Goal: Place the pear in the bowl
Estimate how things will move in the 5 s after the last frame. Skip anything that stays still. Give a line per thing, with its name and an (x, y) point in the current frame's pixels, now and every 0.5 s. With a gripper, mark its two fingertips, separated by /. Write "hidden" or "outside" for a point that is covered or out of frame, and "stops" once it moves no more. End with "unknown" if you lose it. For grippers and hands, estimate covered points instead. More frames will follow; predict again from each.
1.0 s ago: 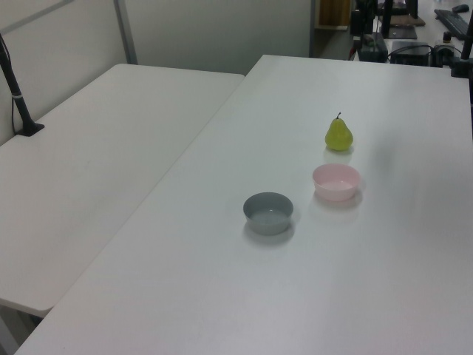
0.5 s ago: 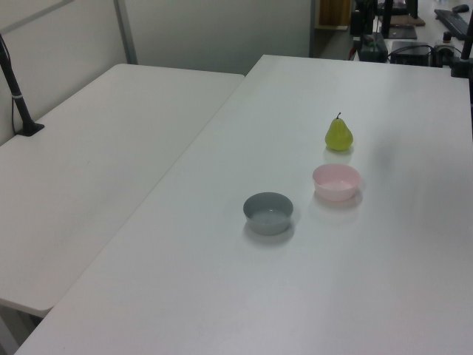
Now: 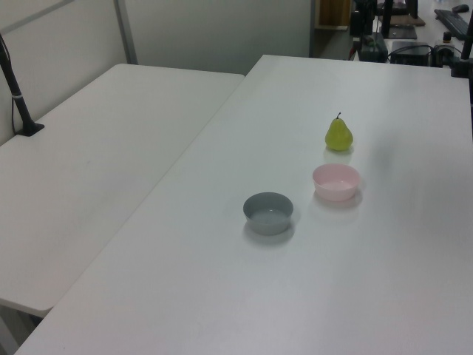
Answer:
green pear: (339, 135) (339, 135) (339, 135) (339, 135) (339, 135) (339, 135) (339, 135) (340, 135) (341, 133) (339, 130) (335, 120)
gripper: (368, 35)/(358, 49) (368, 35)/(358, 49) (364, 43)/(355, 58) (362, 49)/(353, 64) (353, 68)/(346, 83) (345, 95)/(338, 111) (342, 108)/(336, 125) (347, 121)/(342, 139) (344, 125)/(339, 143) (342, 130)/(338, 143) (344, 101)/(339, 114)

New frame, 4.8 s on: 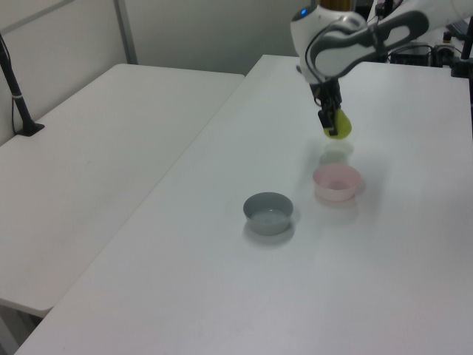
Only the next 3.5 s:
green pear: (337, 124) (333, 116) (331, 115) (334, 140) (333, 154) (331, 170) (330, 176) (330, 176)
gripper: (339, 121)/(335, 134) (345, 92)/(340, 104) (332, 115)/(329, 129) (334, 136)/(332, 152) (330, 152)/(329, 168) (333, 162)/(332, 182) (330, 155)/(329, 178) (326, 95)/(319, 115)

